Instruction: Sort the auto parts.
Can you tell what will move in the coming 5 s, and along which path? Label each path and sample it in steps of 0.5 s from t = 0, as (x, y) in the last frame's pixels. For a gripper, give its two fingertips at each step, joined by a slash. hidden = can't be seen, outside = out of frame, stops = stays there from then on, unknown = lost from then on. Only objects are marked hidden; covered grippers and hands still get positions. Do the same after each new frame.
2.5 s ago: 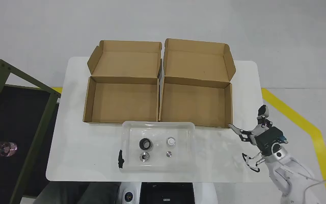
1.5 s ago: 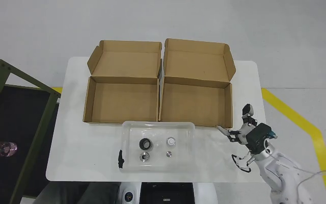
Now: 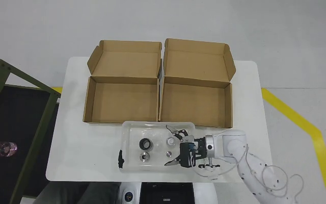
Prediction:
small white bottle: (171, 142) (171, 142) (171, 142) (170, 141) (168, 136) (169, 125) (176, 107) (175, 102) (174, 97) stops
robot's right gripper: (166, 167)/(165, 128) (171, 166)/(167, 129) (170, 160)/(166, 129) (166, 149)/(165, 137) (162, 142)/(162, 131) (162, 130)/(164, 119) (170, 110)/(174, 100) (171, 102)/(176, 93) (168, 99)/(172, 91) (166, 98)/(170, 90) (165, 103)/(175, 75)

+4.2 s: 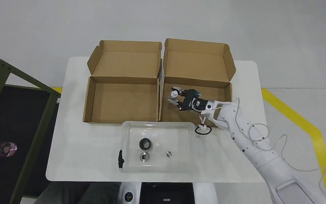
robot's right gripper: (167, 98)/(171, 90) (165, 100)/(171, 86) (167, 100)/(179, 68) (178, 110)/(186, 73) (187, 129)/(196, 92) (181, 143)/(188, 103) (181, 143)/(188, 104) (179, 147)/(185, 107) (177, 164)/(177, 122) (170, 167)/(170, 127) (169, 165)/(168, 128)

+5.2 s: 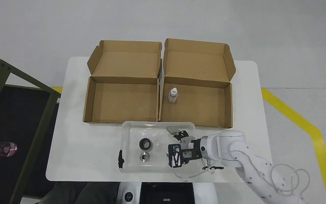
small silver metal fitting: (169, 154) hidden hidden hidden hidden hidden hidden (177, 109) (183, 106) (187, 102) (185, 100)
robot's right gripper: (170, 166)/(168, 129) (168, 166)/(165, 138) (167, 164)/(164, 146) (168, 161)/(165, 148) (164, 155)/(163, 151) (157, 142)/(156, 138) (158, 127)/(158, 122) (171, 115)/(171, 110) (178, 110)/(179, 106) (183, 105)/(184, 101) (183, 101)/(184, 97)

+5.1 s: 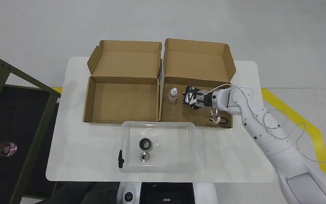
black cylindrical sleeve: (146, 144) (146, 144) (146, 144) (146, 144) (146, 144) (146, 144) (146, 144) (146, 144) (144, 141) (140, 135) (136, 128)
robot's right gripper: (182, 102)/(183, 96) (181, 108)/(188, 81) (173, 117)/(182, 82) (148, 142)/(153, 101) (141, 160)/(142, 120) (141, 166)/(140, 129) (143, 159)/(144, 130) (143, 153)/(144, 132) (142, 154)/(143, 133) (138, 149)/(139, 134) (132, 140)/(133, 124)

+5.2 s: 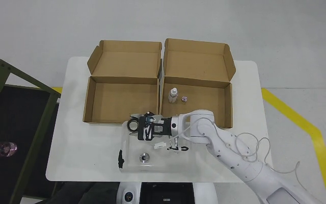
black cylindrical sleeve: (134, 125) (136, 112) (140, 100) (142, 97) stops
robot's right gripper: (130, 134)/(132, 118) (132, 119)/(134, 104) (136, 106)/(138, 93) (139, 103)/(140, 90) (141, 105)/(142, 91) (139, 102)/(142, 82) (130, 109)/(133, 88) (125, 131)/(126, 106) (129, 153)/(128, 129) (139, 164)/(136, 139) (142, 169)/(138, 146)

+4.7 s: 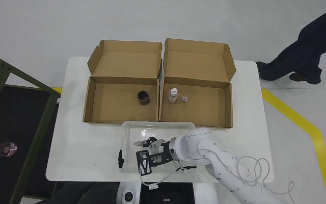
silver flanged bushing: hidden hidden hidden hidden hidden (135, 130) (137, 120) (140, 105) (132, 102) hidden hidden
robot's right gripper: (140, 166)/(137, 142) (143, 169)/(139, 146) (143, 167)/(139, 150) (141, 163)/(139, 152) (136, 155)/(134, 144) (133, 144)/(131, 133) (138, 124)/(137, 112) (137, 111)/(137, 99) (129, 109)/(129, 97) (127, 115)/(126, 104) (128, 118)/(127, 108)

